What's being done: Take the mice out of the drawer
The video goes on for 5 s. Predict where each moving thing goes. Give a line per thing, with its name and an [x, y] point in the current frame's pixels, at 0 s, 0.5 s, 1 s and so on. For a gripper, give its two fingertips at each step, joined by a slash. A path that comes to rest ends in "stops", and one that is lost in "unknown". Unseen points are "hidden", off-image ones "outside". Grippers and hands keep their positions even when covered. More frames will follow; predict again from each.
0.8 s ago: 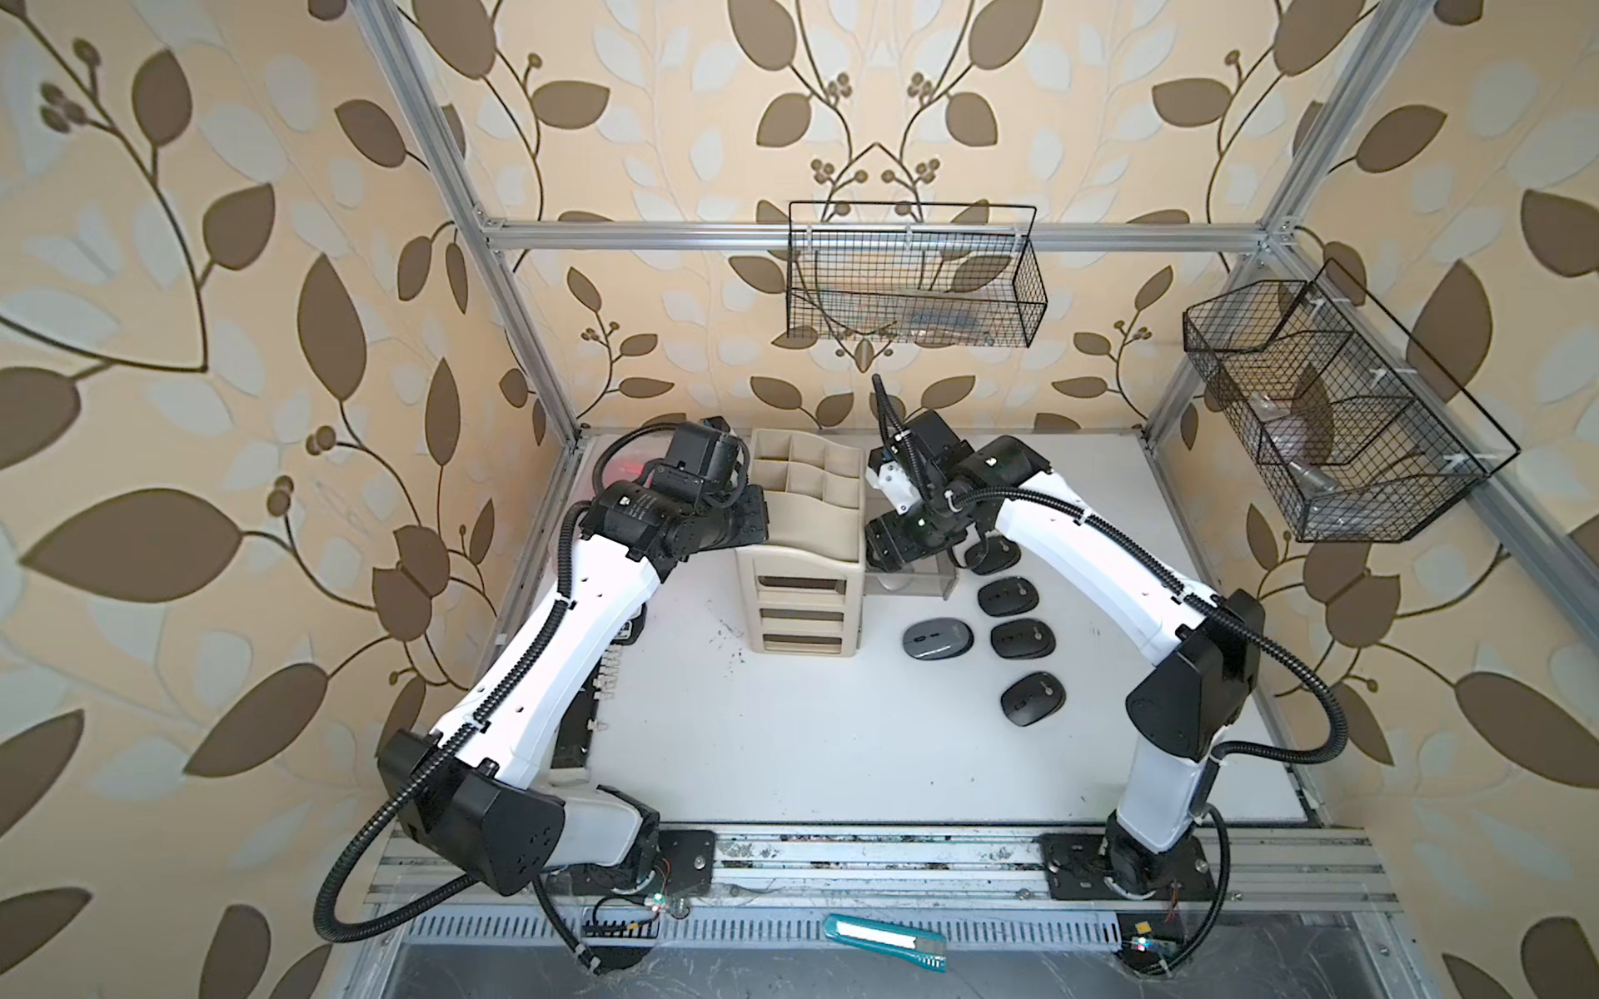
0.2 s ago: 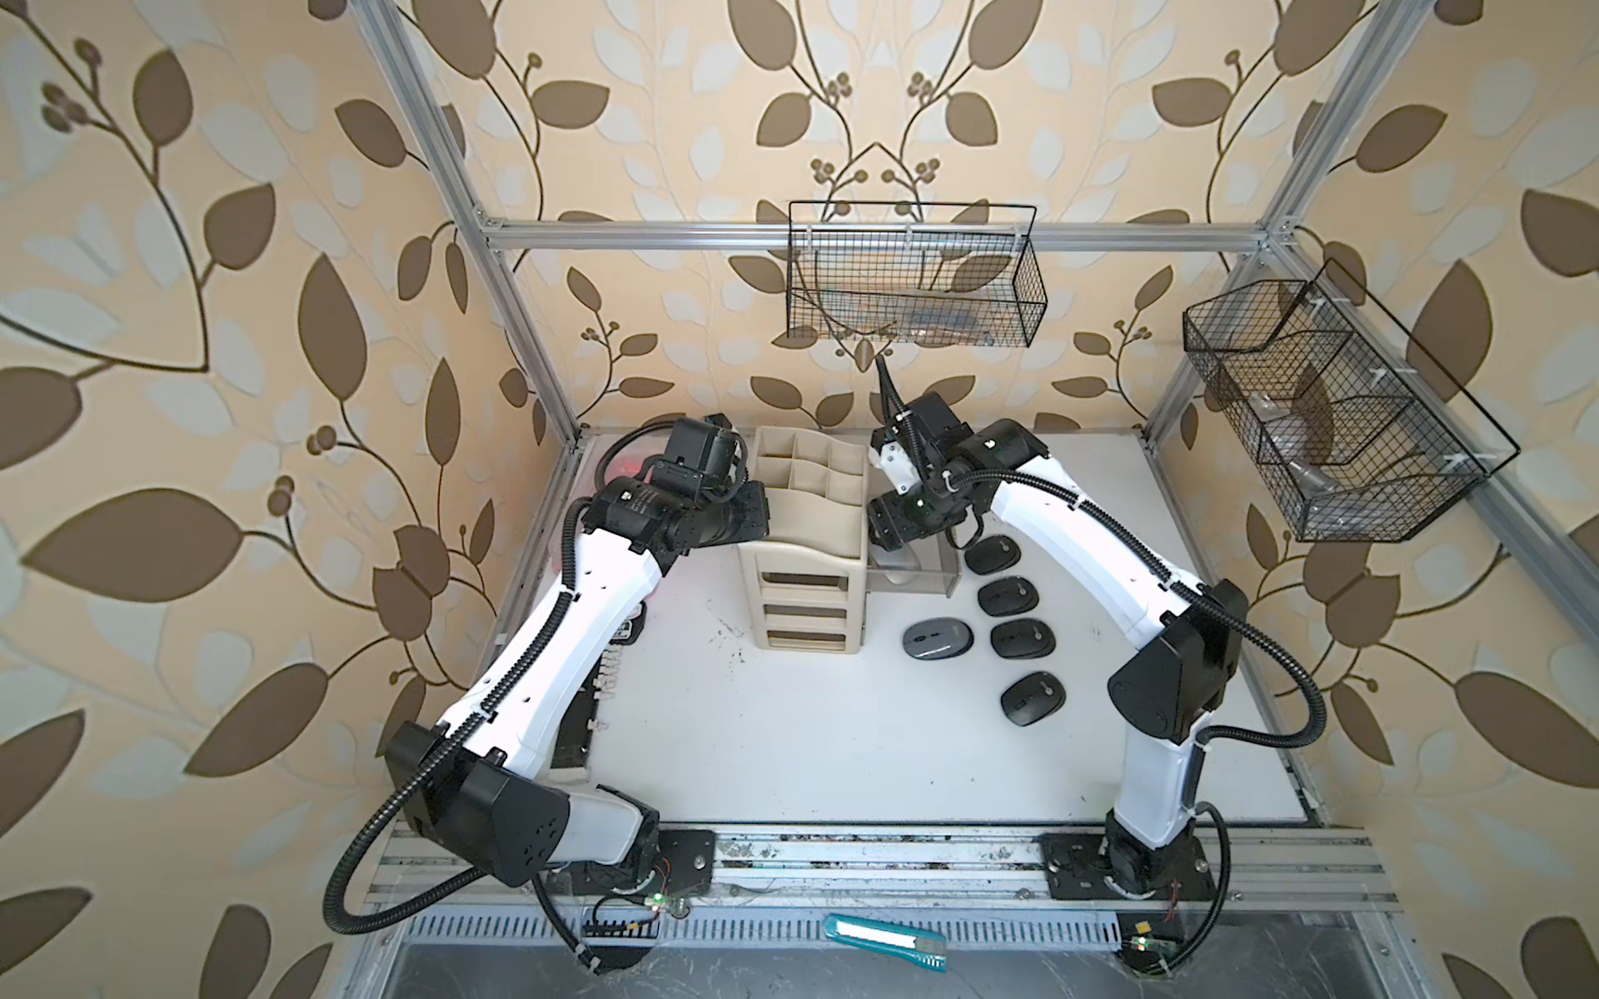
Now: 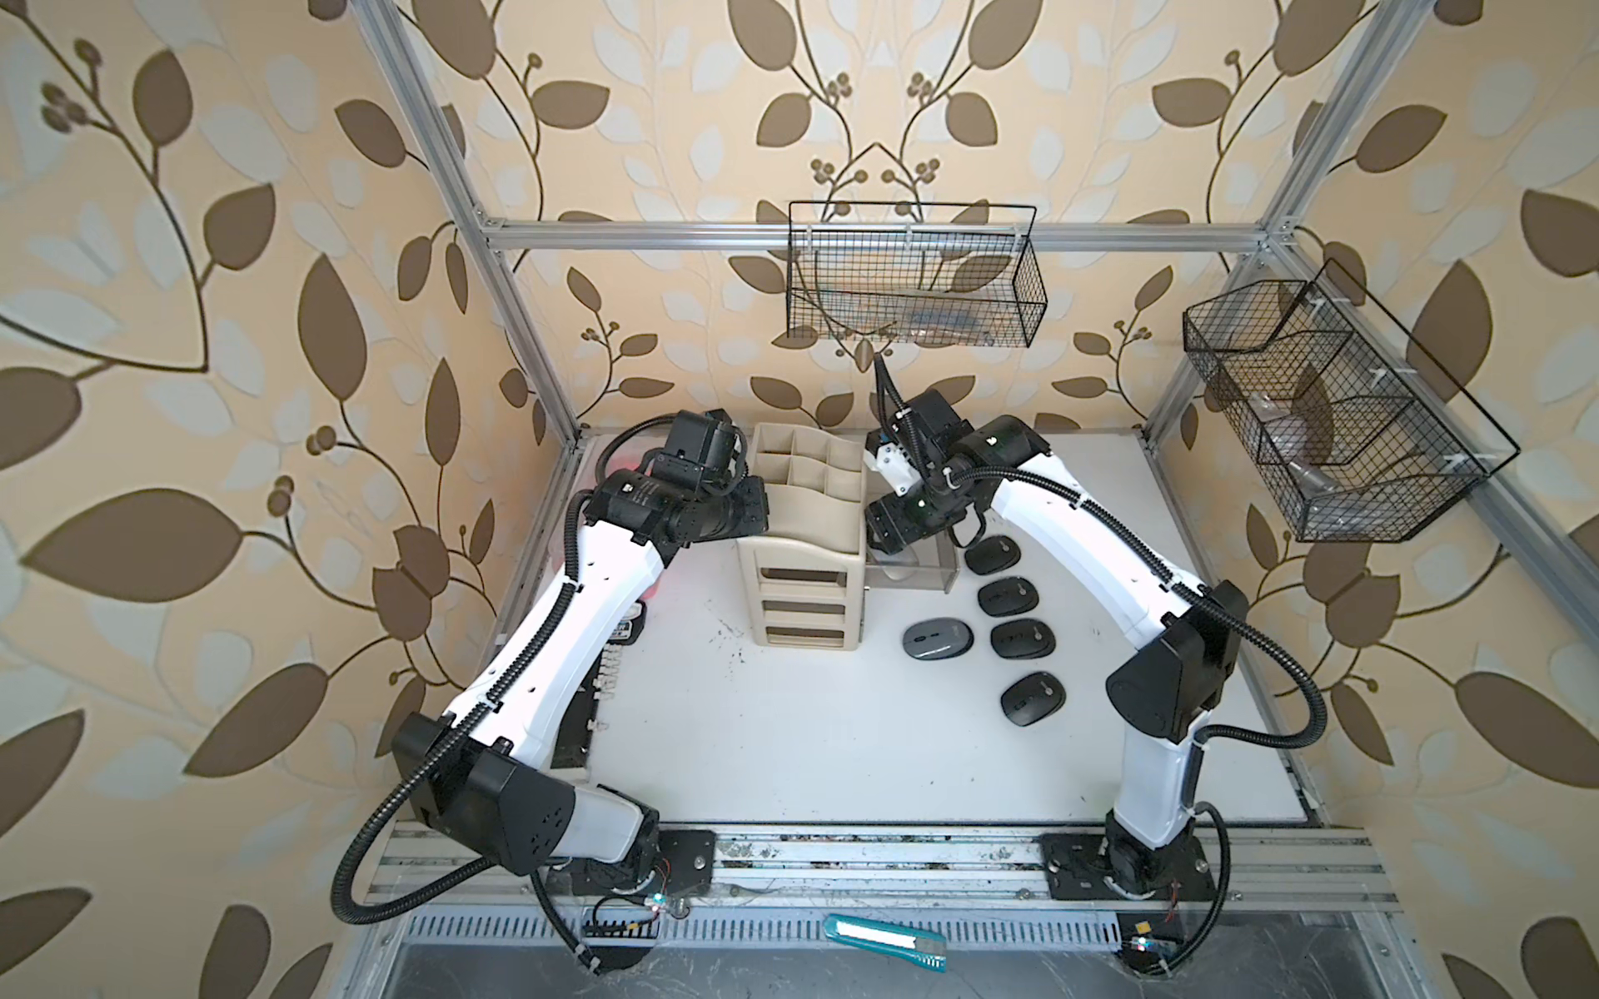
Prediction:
beige desk organizer: [804, 532] [799, 529] [799, 529] [798, 528] [794, 532] [788, 537] [779, 531] [771, 525] stops
translucent plastic drawer: [909, 532] [904, 532] [904, 530] [903, 526] [901, 527] [895, 533] [884, 528] [876, 521] stops
silver computer mouse: [899, 547] [899, 544] [901, 543] [901, 540] [904, 533] [908, 549] [897, 603] [880, 676] [889, 718] [913, 722] [939, 719]
robot's left gripper: [753, 510]/[757, 510] [750, 508]/[755, 508] [753, 508]/[757, 507] [748, 507]/[752, 506] [744, 507]/[749, 506] [739, 513]/[744, 512] [725, 503]/[730, 503] [715, 495]/[720, 495] stops
robot's right gripper: [868, 542]/[910, 523] [873, 551]/[911, 532] [873, 543]/[914, 524] [868, 546]/[902, 539] [862, 512]/[895, 504] [882, 518]/[914, 504] [874, 619]/[900, 592] [874, 702]/[893, 669] [874, 737]/[887, 702] [916, 737]/[926, 702] [929, 738]/[942, 696]

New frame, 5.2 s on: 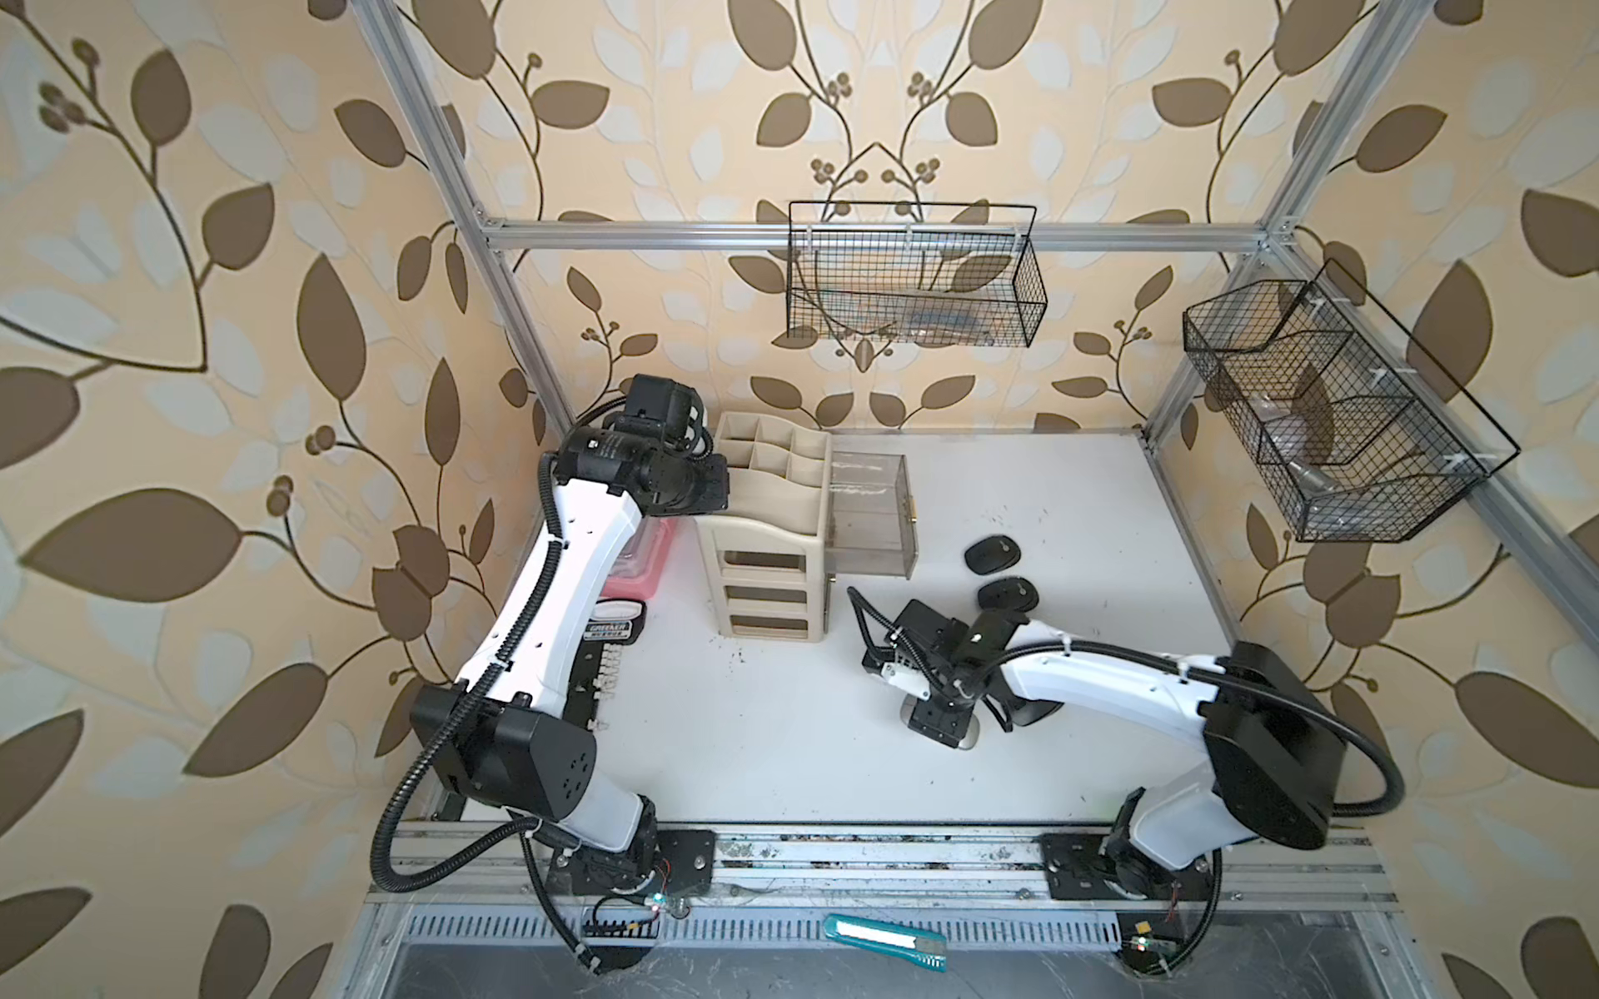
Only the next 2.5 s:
beige desk organizer: [764, 522] [767, 522] [792, 512] [817, 516] stops
robot's left gripper: [709, 495]/[714, 495] [716, 495]/[721, 495] [739, 493]/[743, 492] [754, 498]/[787, 491] [580, 527]/[649, 492] [599, 612]/[660, 592]
robot's right gripper: [927, 731]/[942, 686] [982, 569]/[1020, 560] [889, 510]/[926, 504] [912, 525]/[949, 524] [1078, 573]/[1143, 593] [1051, 577]/[1113, 584]

